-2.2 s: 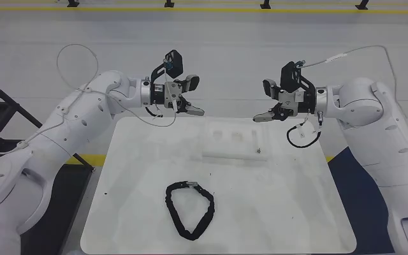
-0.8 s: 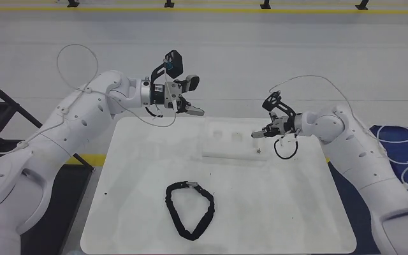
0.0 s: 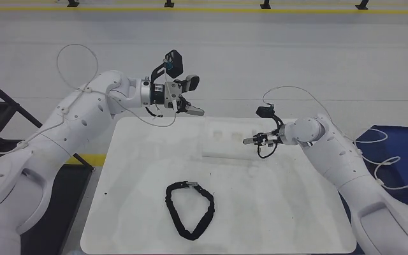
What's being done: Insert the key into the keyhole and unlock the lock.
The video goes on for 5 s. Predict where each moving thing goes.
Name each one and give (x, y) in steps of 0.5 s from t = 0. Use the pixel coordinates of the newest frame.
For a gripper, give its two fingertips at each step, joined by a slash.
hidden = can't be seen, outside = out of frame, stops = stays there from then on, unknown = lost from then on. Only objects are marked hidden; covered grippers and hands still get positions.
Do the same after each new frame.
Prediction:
small silver key: (258, 151) (258, 151) (258, 151) (258, 151) (258, 151) (257, 147) (256, 143) (256, 137) (258, 130) (261, 127) (261, 127)
robot's left gripper: (199, 81)/(204, 115) (199, 81)/(204, 115) (199, 81)/(204, 115) (199, 81)/(204, 115) (199, 81)/(204, 115) (199, 81)/(204, 115) (199, 81)/(204, 115) (199, 81)/(204, 115) (199, 81)/(204, 115) (199, 81)/(204, 115) (199, 104)/(202, 138)
robot's right gripper: (243, 142)/(266, 141) (242, 144)/(267, 143) (242, 151)/(269, 147) (251, 152)/(263, 151) (253, 152)/(259, 152) (257, 150)/(257, 150) (257, 143)/(258, 143) (253, 136)/(254, 136) (261, 129)/(261, 129) stops

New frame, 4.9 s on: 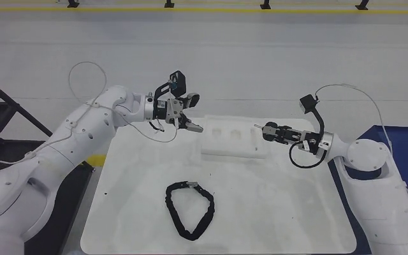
small silver key: (261, 127) (261, 127) (261, 127) (261, 127) (261, 127) (261, 127) (261, 127) (261, 127) (259, 131) (257, 140) (257, 149)
black sleeved chain lock: (190, 210) (190, 210) (190, 210) (190, 210) (190, 210) (190, 210) (190, 210) (191, 208) (196, 201) (205, 187) (218, 169)
robot's left gripper: (199, 98)/(203, 132) (197, 132)/(197, 166) (195, 154)/(193, 187) (195, 156)/(193, 188) (192, 164)/(187, 198) (192, 168)/(183, 202) (194, 172)/(186, 201) (193, 184)/(193, 185) (203, 175)/(203, 176) (214, 162)/(214, 164) (227, 152)/(227, 154)
robot's right gripper: (261, 129)/(262, 129) (261, 129)/(262, 129) (261, 129)/(262, 129) (261, 129)/(262, 129) (261, 129)/(262, 129) (261, 129)/(262, 129) (261, 129)/(262, 129) (261, 129)/(262, 129) (261, 129)/(262, 129) (257, 142)/(258, 142) (257, 154)/(258, 154)

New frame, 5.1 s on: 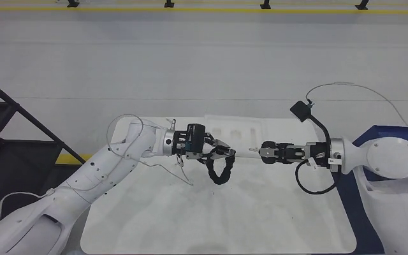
small silver key: (258, 150) (255, 154) (253, 158) (252, 159) (252, 158) (251, 158) (250, 158) (250, 158) (249, 157) (248, 156) (247, 154)
black sleeved chain lock: (221, 166) (223, 166) (226, 166) (228, 166) (229, 167) (229, 168) (229, 169) (230, 169) (229, 170) (227, 171) (225, 170)
robot's left gripper: (231, 151)/(231, 153) (232, 151)/(232, 152) (234, 150)/(234, 152) (240, 152)/(240, 154) (242, 154)/(242, 155) (241, 153)/(241, 155) (241, 154)/(241, 156) (242, 154)/(242, 156) (243, 155)/(243, 157) (243, 157)/(242, 158) (237, 153)/(237, 155)
robot's right gripper: (258, 152)/(258, 152) (259, 151)/(259, 151) (253, 162)/(253, 162) (250, 161)/(250, 161) (250, 159)/(250, 159) (250, 159)/(250, 159) (249, 159)/(249, 159) (248, 158)/(249, 158) (247, 158)/(247, 158) (239, 157)/(252, 157) (238, 188)/(256, 157)

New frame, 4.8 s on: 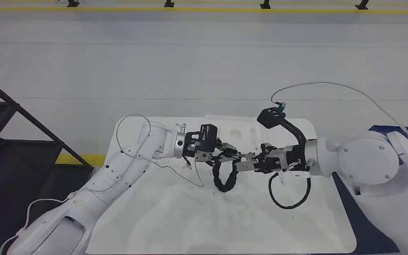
small silver key: (247, 156) (246, 150) (242, 147) (243, 147) (244, 148) (242, 151) (241, 153) (239, 155) (231, 160) (224, 175) (223, 181)
black sleeved chain lock: (226, 171) (224, 167) (219, 166) (220, 164) (221, 164) (221, 168) (225, 173) (228, 176) (222, 177) stops
robot's left gripper: (238, 154)/(238, 156) (235, 151)/(235, 152) (230, 149)/(230, 150) (235, 146)/(235, 148) (233, 149)/(233, 150) (234, 153)/(234, 154) (234, 155)/(234, 156) (233, 156)/(233, 157) (219, 160)/(219, 161) (212, 174)/(212, 176) (211, 137)/(212, 168)
robot's right gripper: (235, 168)/(260, 154) (239, 191)/(256, 159) (241, 186)/(255, 141) (233, 193)/(244, 144) (241, 183)/(249, 133) (241, 164)/(244, 143) (239, 153)/(239, 152) (238, 155)/(240, 150) (239, 175)/(255, 134) (238, 175)/(254, 135) (238, 168)/(251, 131)

